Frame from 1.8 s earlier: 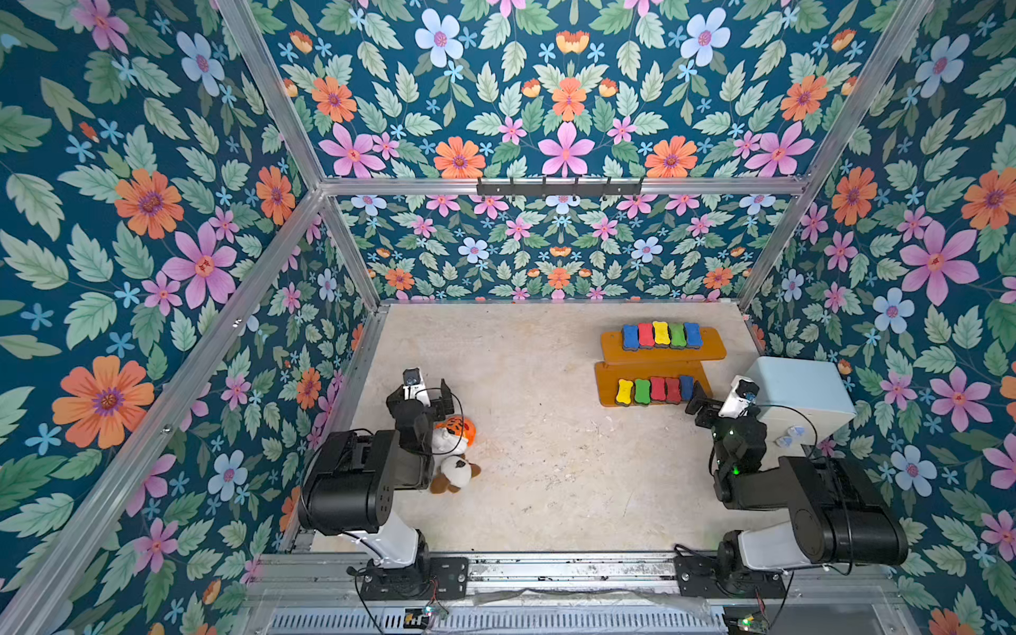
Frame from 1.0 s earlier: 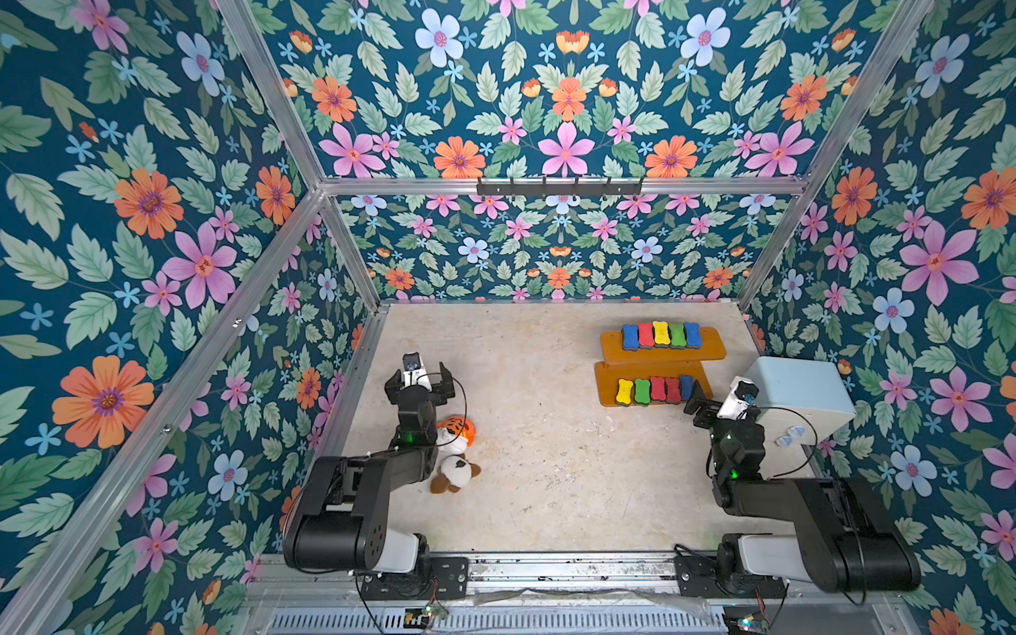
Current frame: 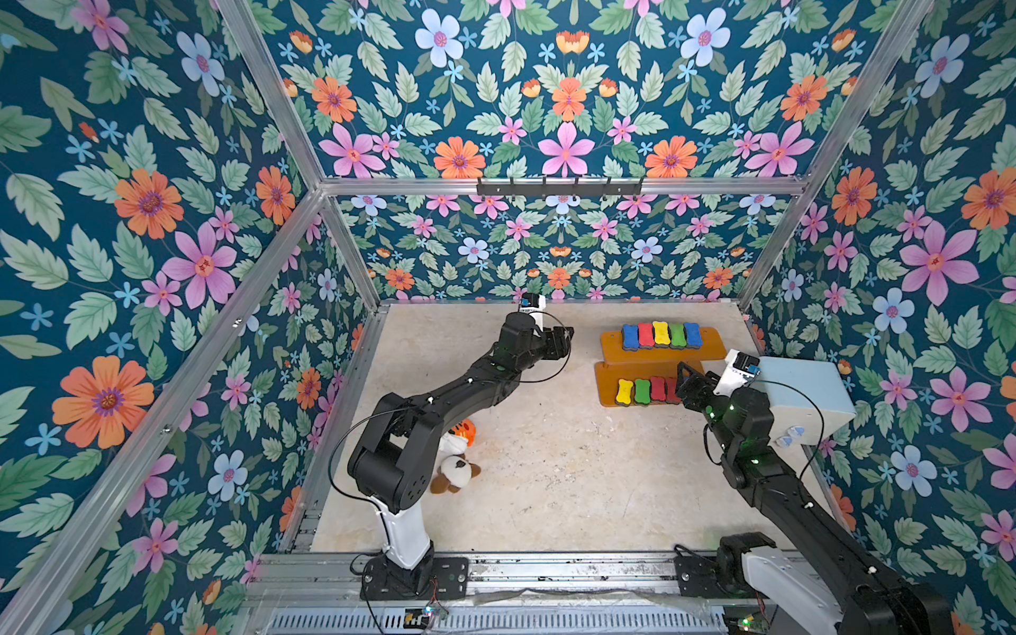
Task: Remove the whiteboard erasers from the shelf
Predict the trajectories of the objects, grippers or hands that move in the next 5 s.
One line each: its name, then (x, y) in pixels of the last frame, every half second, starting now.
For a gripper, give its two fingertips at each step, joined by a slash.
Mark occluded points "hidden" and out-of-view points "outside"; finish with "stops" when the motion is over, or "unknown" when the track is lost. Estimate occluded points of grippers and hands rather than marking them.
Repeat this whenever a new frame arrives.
wooden two-tier shelf: (659, 365) (659, 365) (659, 365) (659, 365) (659, 365) (653, 365) (640, 365) (621, 365) (613, 365) stops
blue eraser: (692, 335) (692, 335) (692, 335) (692, 335) (692, 335) (688, 335) (672, 334) (651, 332) (643, 332) (643, 332) (637, 337)
green eraser: (678, 335) (678, 335) (678, 335) (678, 335) (678, 335) (673, 335) (658, 335) (636, 334) (627, 333) stops
yellow eraser: (660, 333) (660, 333) (660, 333) (660, 333) (660, 333) (656, 333) (642, 334) (620, 334) (611, 333) stops
red eraser: (646, 335) (646, 335) (646, 335) (646, 335) (646, 335) (641, 335) (626, 337) (605, 337) (597, 337) stops
blue eraser: (630, 337) (630, 337) (630, 337) (630, 337) (630, 337) (625, 337) (611, 339) (590, 341) (581, 341) (581, 341) (573, 344)
left gripper: (568, 329)/(570, 346) (599, 339)/(599, 351) (613, 346)/(613, 353) (614, 348)/(614, 354) (613, 348)/(613, 354) (607, 348)/(607, 354) (592, 351)/(592, 358) (573, 354)/(573, 360) (564, 353)/(564, 359) stops
right gripper: (681, 367)/(698, 383) (678, 363)/(694, 381) (678, 362)/(694, 381) (681, 362)/(697, 381) (683, 362)/(698, 381) (683, 359)/(698, 378) (685, 354)/(698, 374) (692, 335)/(696, 356) (682, 320)/(683, 337) (664, 329)/(668, 338) (659, 337)/(662, 345)

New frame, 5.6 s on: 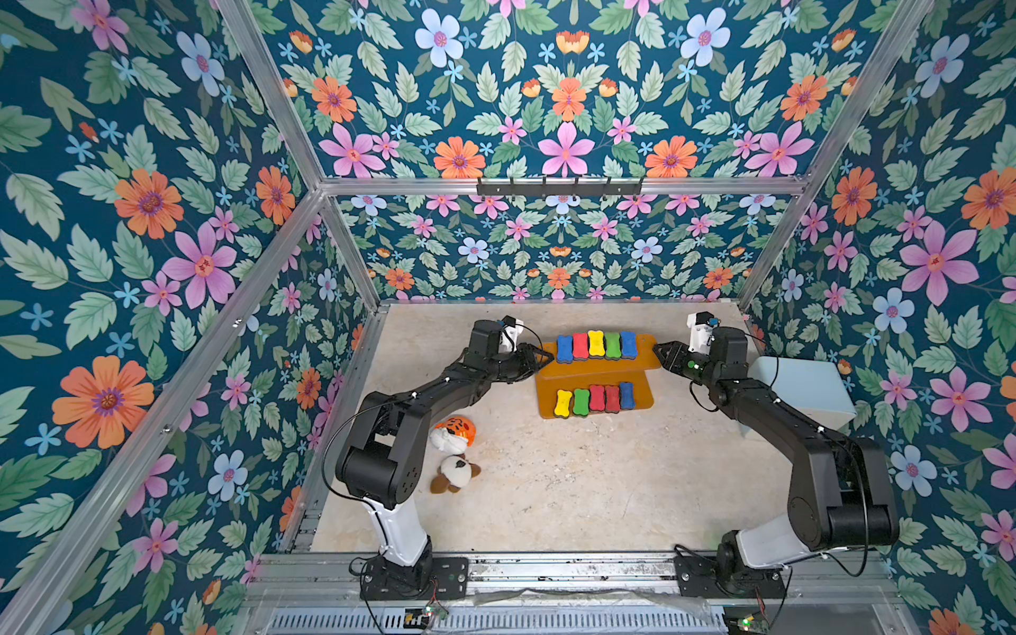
left gripper: (552, 354)/(552, 360) (546, 358)/(546, 365) (540, 362)/(540, 369) (538, 364)/(538, 370) (538, 362)/(538, 368) (522, 352)/(521, 367) (522, 359)/(522, 373) stops
right gripper: (652, 346)/(656, 354) (651, 352)/(654, 359) (650, 357)/(653, 364) (647, 361)/(650, 368) (643, 364)/(646, 370) (662, 346)/(667, 362) (637, 340)/(641, 354) (629, 342)/(634, 355) (622, 344)/(627, 355) (624, 348)/(627, 356) (632, 348)/(635, 356)

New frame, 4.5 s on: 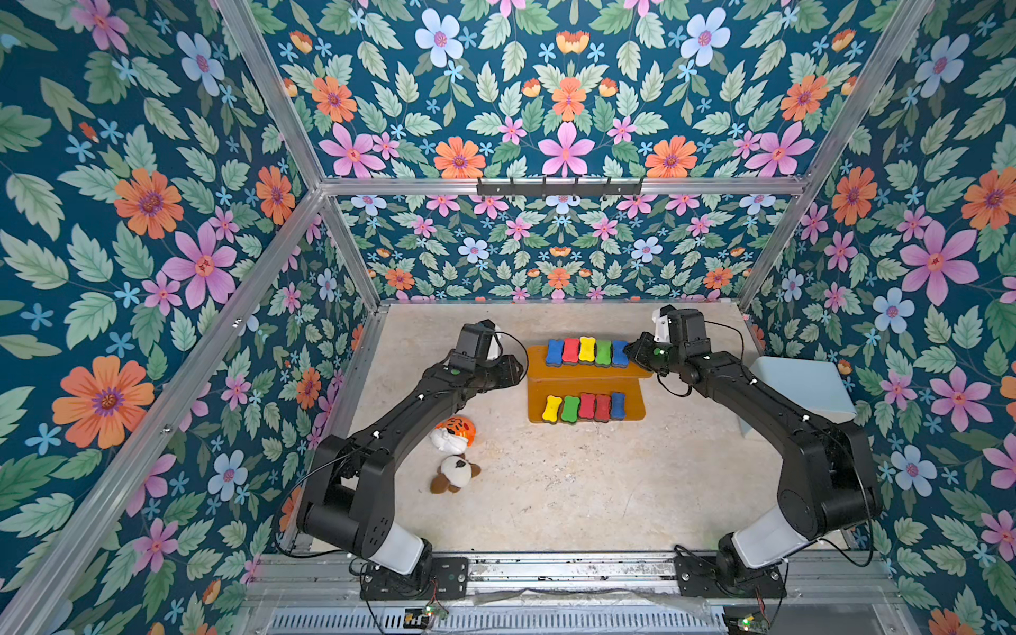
blue eraser: (619, 352) (625, 352) (638, 395) (625, 484) (635, 511) (640, 519) stops
right gripper: (624, 348)/(627, 356) (632, 348)/(635, 356) (643, 391)/(646, 398) (630, 478)/(635, 487) (641, 505)/(645, 514) (646, 513)/(649, 522) (641, 497)/(648, 511) (630, 416)/(637, 429) (618, 349)/(626, 362) (605, 344)/(612, 355) (605, 347)/(611, 357)

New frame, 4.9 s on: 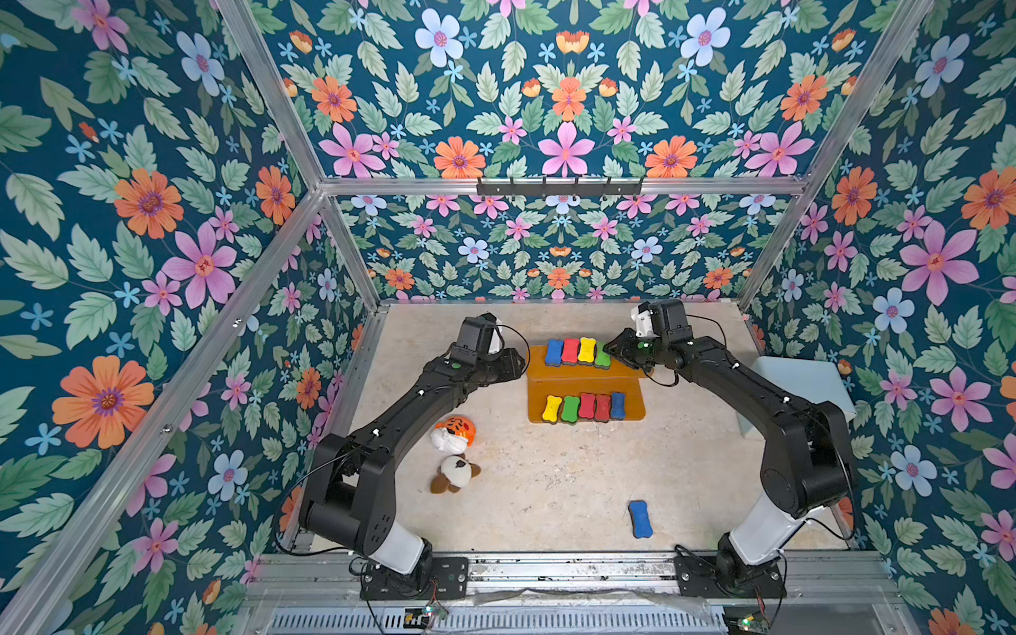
green eraser: (603, 354) (608, 357) (611, 378) (609, 436) (610, 497) (612, 514) stops
right gripper: (603, 346)/(610, 357) (611, 349)/(616, 358) (617, 371)/(621, 379) (614, 428)/(618, 438) (614, 486)/(619, 497) (617, 503)/(622, 514) (619, 509)/(624, 519) (619, 510)/(624, 519) (617, 510)/(624, 521) (615, 500)/(624, 514) (613, 468)/(623, 484)

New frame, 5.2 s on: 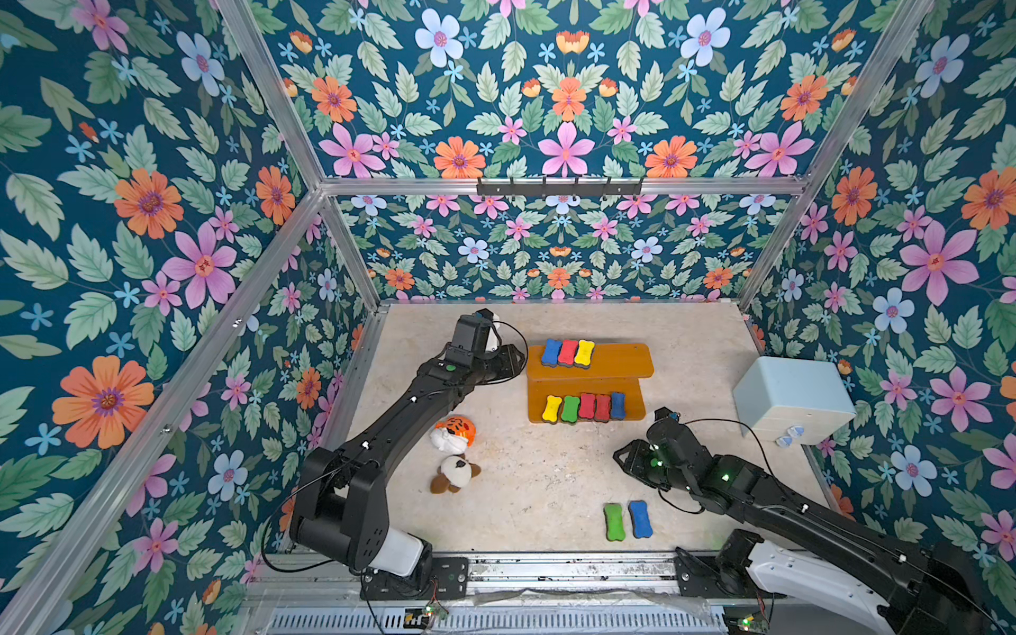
yellow eraser: (584, 352) (584, 352) (584, 352) (584, 352) (584, 352) (583, 352) (590, 357) (587, 375) (583, 419) (579, 486) (580, 519)
right gripper: (613, 454)/(622, 470) (611, 402)/(619, 418) (599, 346)/(606, 360) (589, 348)/(597, 360) (584, 349)/(592, 360) (587, 349)/(592, 359) (595, 354)/(600, 362) (594, 371)/(597, 379) (588, 416)/(592, 425) (585, 481)/(590, 490) (586, 515)/(591, 524)

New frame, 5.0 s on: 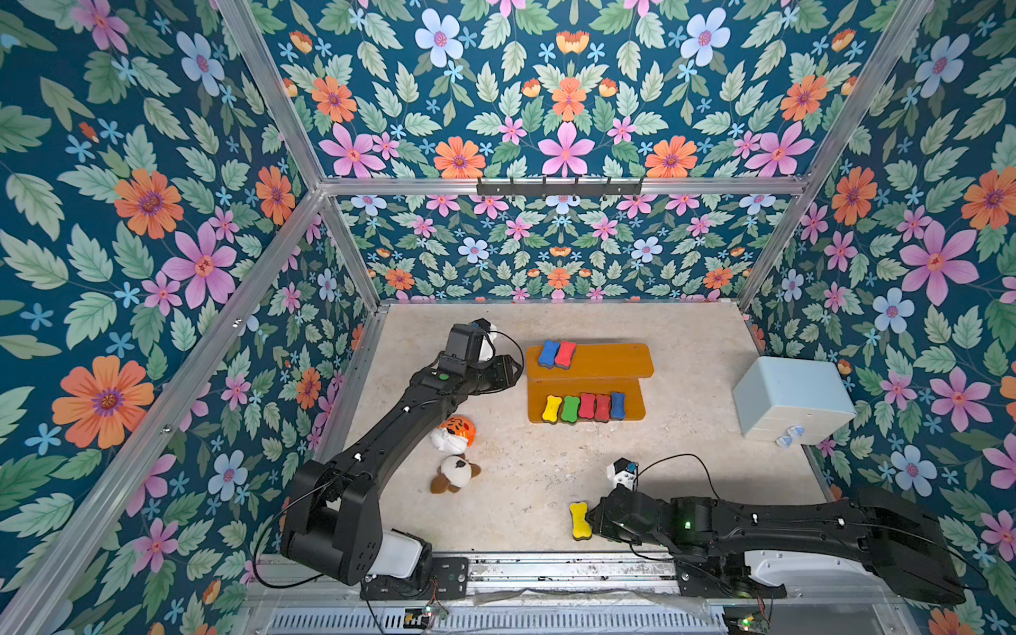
left gripper: (519, 364)/(519, 378) (519, 364)/(519, 378) (519, 364)/(519, 378) (518, 343)/(519, 358) (518, 322)/(519, 339) (516, 319)/(518, 336) (515, 322)/(518, 339) (517, 324)/(520, 342) (518, 325)/(521, 343) (516, 327)/(519, 344) (513, 337)/(515, 355)
right gripper: (586, 514)/(591, 524) (594, 518)/(599, 527) (591, 513)/(599, 527) (584, 439)/(591, 454) (578, 366)/(584, 381) (568, 342)/(575, 357) (563, 342)/(570, 355) (566, 347)/(571, 358) (568, 349)/(573, 359) (573, 351)/(576, 360) (576, 361)/(581, 371)

